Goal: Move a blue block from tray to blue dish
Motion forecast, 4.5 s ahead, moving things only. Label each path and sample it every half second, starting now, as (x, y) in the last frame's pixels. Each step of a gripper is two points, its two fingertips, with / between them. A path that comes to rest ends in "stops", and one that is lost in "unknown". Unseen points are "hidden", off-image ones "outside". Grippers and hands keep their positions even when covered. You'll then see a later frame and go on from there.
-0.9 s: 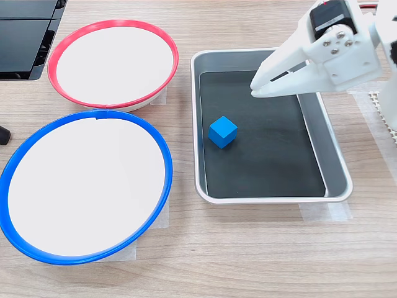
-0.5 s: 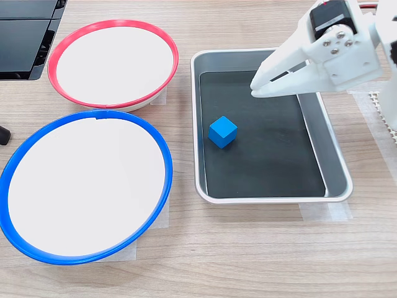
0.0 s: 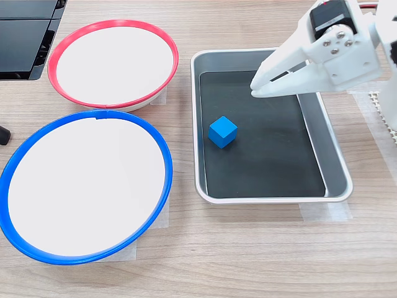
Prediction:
blue block: (223, 132) (223, 132) (223, 132) (224, 126) (189, 122) (56, 191) (78, 199) (101, 208) stops
white robot gripper: (251, 88)/(252, 94) (266, 92)/(272, 96) (211, 120)/(236, 106) (209, 133)/(235, 115) (165, 118)/(207, 103) (14, 136)/(89, 136) (130, 109)/(168, 112) (246, 81)/(246, 89) (251, 84)/(252, 92) (251, 85)/(252, 92)

